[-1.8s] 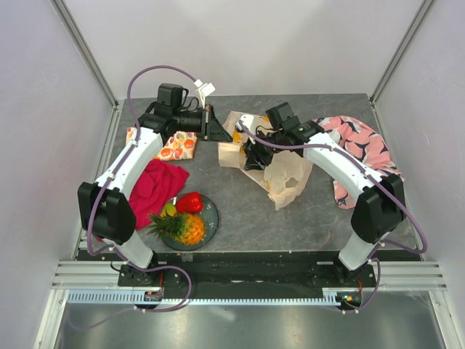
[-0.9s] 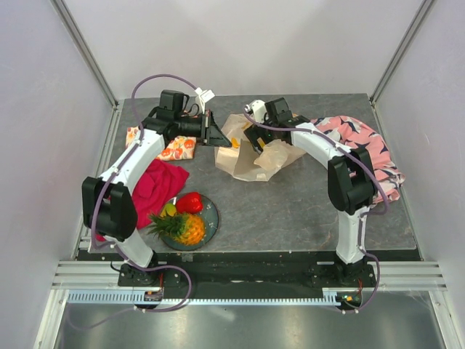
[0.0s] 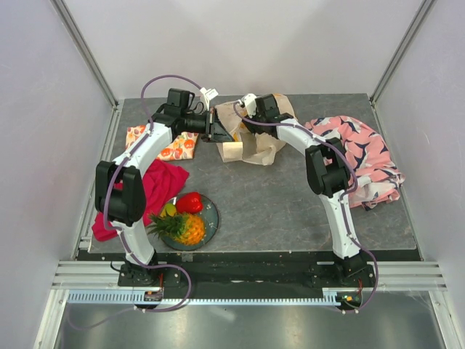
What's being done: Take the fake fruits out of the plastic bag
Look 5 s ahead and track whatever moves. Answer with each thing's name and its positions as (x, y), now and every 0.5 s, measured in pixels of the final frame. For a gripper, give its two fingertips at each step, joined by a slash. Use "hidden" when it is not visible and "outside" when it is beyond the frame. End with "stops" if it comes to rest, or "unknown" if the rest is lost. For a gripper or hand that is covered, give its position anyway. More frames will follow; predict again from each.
banana-print plastic bag: (256, 131) (261, 131) (265, 134) (263, 135) (254, 137) (243, 136) (240, 133) (255, 128) (263, 134) (249, 149) (241, 164)
yellow mango: hidden hidden hidden hidden (240, 125) (237, 128) hidden (249, 121) (260, 125) (237, 152) (240, 163)
robot's left gripper: (235, 141)/(235, 141) (236, 137)/(236, 137) (234, 139)/(234, 139) (232, 138)/(232, 138) (231, 138)/(231, 138) (229, 153)/(229, 153) (229, 154)/(229, 154) (230, 135)/(230, 135) (226, 124)/(232, 124) (198, 103)/(211, 113) (218, 143)/(224, 157)
robot's right gripper: (255, 133)/(264, 124) (279, 131)/(288, 122) (253, 138)/(262, 120) (244, 148)/(247, 144) (236, 148)/(242, 144) (235, 127)/(251, 117) (230, 132)/(239, 124) (250, 135)/(259, 127) (268, 132)/(276, 122) (244, 166)/(247, 155) (251, 168)/(254, 156)

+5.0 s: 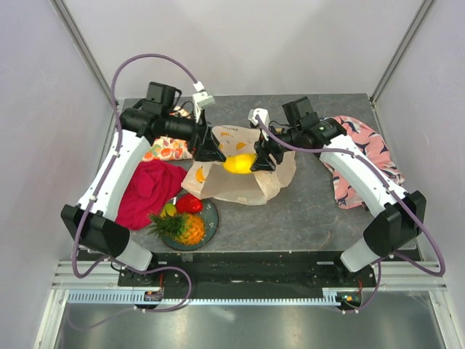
banana-print plastic bag: (240, 165) (240, 165) (240, 165) (249, 173) (253, 177) (253, 177) (253, 177) (253, 177) (253, 177) (252, 172) (248, 167)
yellow mango: (240, 164) (241, 163) (250, 182) (212, 246) (199, 267) (198, 271) (198, 271) (201, 272) (216, 273) (224, 220) (210, 213)
robot's left gripper: (220, 145)/(226, 159) (231, 157)/(236, 169) (235, 162)/(236, 164) (235, 163)/(235, 163) (208, 121)/(219, 132) (177, 121)/(192, 129) (154, 133)/(174, 140) (148, 137)/(169, 144) (150, 137)/(171, 145) (157, 136)/(175, 144) (158, 135)/(176, 142)
robot's right gripper: (251, 168)/(254, 156) (251, 165)/(253, 153) (251, 163)/(253, 152) (256, 165)/(261, 151) (258, 185)/(261, 167) (238, 202)/(237, 186) (216, 269)/(217, 245) (202, 285)/(207, 261) (218, 282)/(221, 266) (224, 228)/(233, 218) (205, 220)/(217, 215)

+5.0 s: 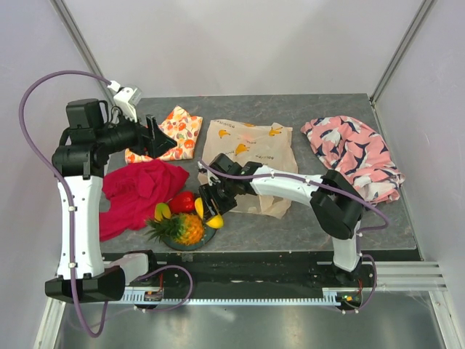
banana-print plastic bag: (248, 167) (248, 166) (251, 162) (255, 156) (263, 150) (265, 149) (264, 150) (263, 150) (266, 143) (267, 142) (261, 142)
robot's left gripper: (158, 134)/(176, 141) (159, 133)/(176, 140) (168, 144)/(184, 150) (208, 167)/(221, 176) (224, 183)/(239, 186) (239, 179)/(254, 186) (259, 190)/(276, 197) (271, 184)/(271, 184) (256, 160)/(256, 160) (253, 165)/(253, 165) (241, 162)/(241, 162)
robot's right gripper: (205, 221)/(217, 215) (203, 222)/(222, 215) (237, 195)/(252, 178) (273, 206)/(283, 184) (270, 169)/(272, 167) (259, 153)/(259, 152) (289, 134)/(298, 136) (292, 145)/(304, 145) (274, 176)/(275, 173) (260, 157)/(262, 156) (263, 158)/(264, 156)

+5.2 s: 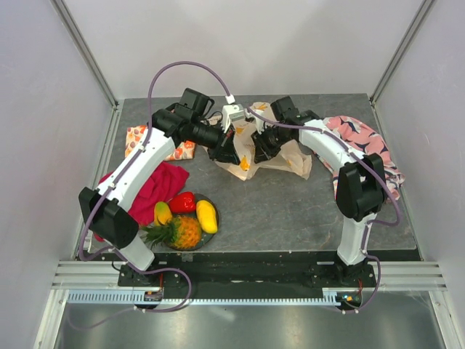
banana-print plastic bag: (259, 142) (246, 138) (235, 136) (269, 155) (268, 160) (253, 155) (254, 147) (273, 158) (276, 169) (274, 156) (269, 145)
peach with green leaf: hidden hidden hidden (265, 159) hidden hidden hidden hidden hidden (273, 147) (276, 142)
robot's left gripper: (240, 162)/(240, 162) (225, 159)/(225, 159) (236, 154)/(236, 154) (231, 175)/(231, 175) (234, 184)/(234, 184) (237, 180)/(237, 180) (238, 177)/(238, 177) (231, 184)/(231, 184) (236, 184)/(236, 184) (247, 171)/(247, 171) (248, 156)/(248, 156)
robot's right gripper: (255, 161)/(257, 159) (236, 139)/(251, 131) (235, 136)/(252, 131) (271, 160)/(290, 151) (261, 170)/(278, 160) (248, 150)/(265, 140) (263, 158)/(279, 150) (285, 169)/(303, 156) (280, 164)/(298, 152) (271, 151)/(284, 141) (276, 147)/(288, 137)

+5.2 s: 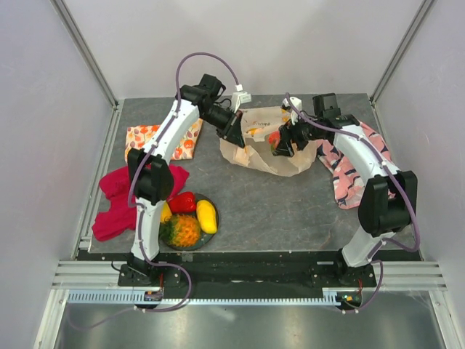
banana-print plastic bag: (268, 141) (263, 140) (259, 140) (249, 142) (245, 144) (244, 146) (244, 149) stops
peach with green leaf: (277, 141) (278, 127) (285, 131) (272, 136) (267, 143) (265, 141) (220, 151) (180, 178) (173, 201) (173, 206) (172, 207)
robot's left gripper: (245, 147)/(245, 147) (241, 140)/(245, 143) (227, 114)/(238, 127) (247, 134)/(254, 135) (264, 140)/(268, 140) (264, 139)/(265, 139) (222, 130)/(225, 133) (169, 171)/(175, 179) (168, 192)/(173, 200) (168, 199)/(173, 207) (165, 180)/(175, 195)
robot's right gripper: (274, 153)/(284, 142) (275, 141)/(280, 131) (280, 143)/(290, 133) (268, 148)/(275, 136) (262, 159)/(268, 145) (265, 158)/(274, 141) (285, 166)/(297, 154) (282, 162)/(294, 152) stops

